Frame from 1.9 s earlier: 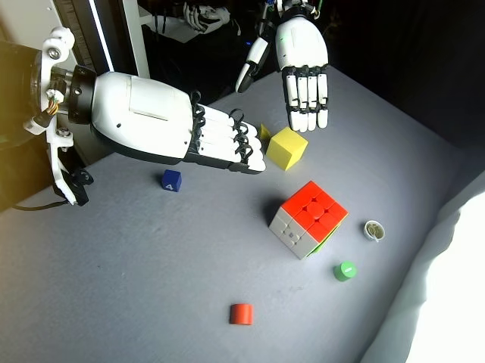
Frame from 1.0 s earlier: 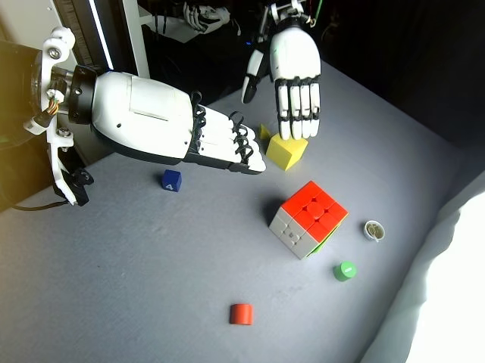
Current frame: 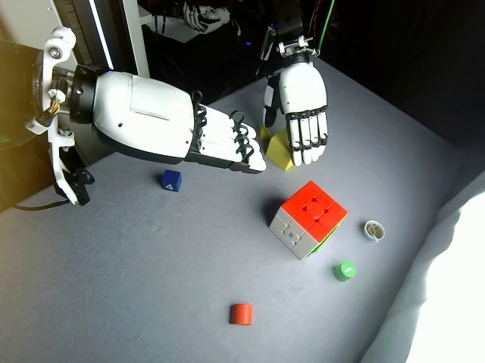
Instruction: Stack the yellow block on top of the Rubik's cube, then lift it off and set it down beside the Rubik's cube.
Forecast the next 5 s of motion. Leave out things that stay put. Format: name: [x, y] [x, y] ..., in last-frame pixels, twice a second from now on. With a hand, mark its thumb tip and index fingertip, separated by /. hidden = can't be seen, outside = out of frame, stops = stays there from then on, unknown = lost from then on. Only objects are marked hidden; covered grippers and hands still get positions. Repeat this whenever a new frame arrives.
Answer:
yellow block: [286, 148] [286, 148] [286, 146] [286, 144] [289, 149] [314, 154] [339, 159] [350, 166] [338, 178] [323, 190] [318, 197]
left robot hand: [207, 129]/[255, 133] [206, 129]/[255, 134] [206, 129]/[254, 136] [197, 141]/[245, 153] [179, 154]/[242, 185] [183, 154]/[246, 191] [187, 155]/[249, 196] stops
right robot hand: [268, 126]/[297, 165] [270, 131]/[294, 167] [278, 132]/[295, 166] [278, 130]/[293, 163] [283, 134]/[296, 169] [307, 138]/[325, 174] [332, 141]/[355, 179] [343, 147]/[365, 188] [334, 157]/[349, 202] [320, 167]/[329, 214] [316, 174]/[323, 222]

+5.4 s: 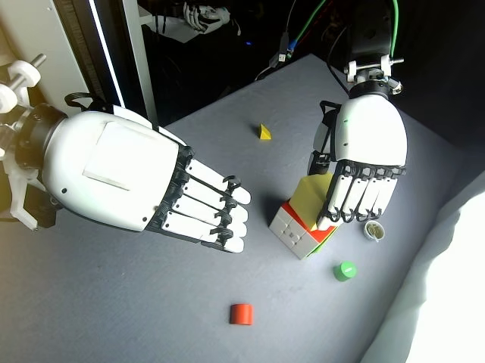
yellow block: [316, 201] [325, 201] [327, 200] [326, 201] stops
left robot hand: [189, 154]/[249, 198] [190, 154]/[248, 199] [191, 154]/[248, 199] [191, 154]/[248, 199] [190, 154]/[248, 199] [195, 146]/[256, 189] [222, 150]/[285, 191] [261, 152]/[324, 201] [292, 163]/[379, 201] [301, 167]/[390, 205] [308, 171]/[394, 209]
right robot hand: [314, 178]/[321, 228] [323, 179]/[330, 228] [326, 178]/[333, 228] [320, 179]/[334, 231] [306, 180]/[337, 238] [294, 177]/[342, 241] [308, 167]/[374, 228] [312, 151]/[374, 202] [286, 124]/[336, 169] [253, 106]/[296, 150] [240, 91]/[272, 134]

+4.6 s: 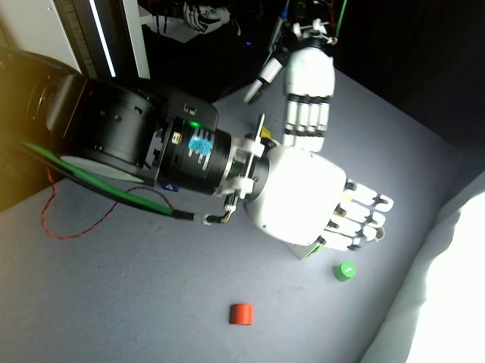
yellow block: [323, 202] [323, 202] [323, 202] [323, 202] [323, 202] [321, 198] [315, 199] [299, 197] [257, 200] [229, 200] [222, 210]
left robot hand: [303, 168]/[393, 206] [309, 172]/[394, 209] [315, 175]/[396, 211] [315, 178]/[392, 210] [310, 185]/[378, 218] [308, 184]/[359, 213] [299, 184]/[353, 208] [277, 178]/[338, 207] [236, 182]/[292, 213] [212, 186]/[260, 213] [208, 198]/[251, 223]
right robot hand: [246, 102]/[288, 147] [239, 88]/[268, 131] [232, 78]/[250, 119] [230, 79]/[243, 122] stops

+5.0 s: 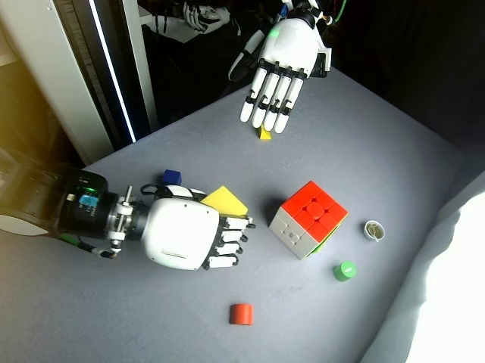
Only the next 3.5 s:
yellow block: [222, 210] [235, 203] [228, 205] [231, 204] [234, 203] [234, 203] [231, 202] [228, 201]
left robot hand: [208, 198]/[251, 223] [221, 191]/[261, 217] [214, 194]/[255, 219] [218, 190]/[262, 220] [222, 187]/[270, 223] [223, 183]/[276, 226] [221, 176]/[279, 226] [220, 171]/[281, 225]

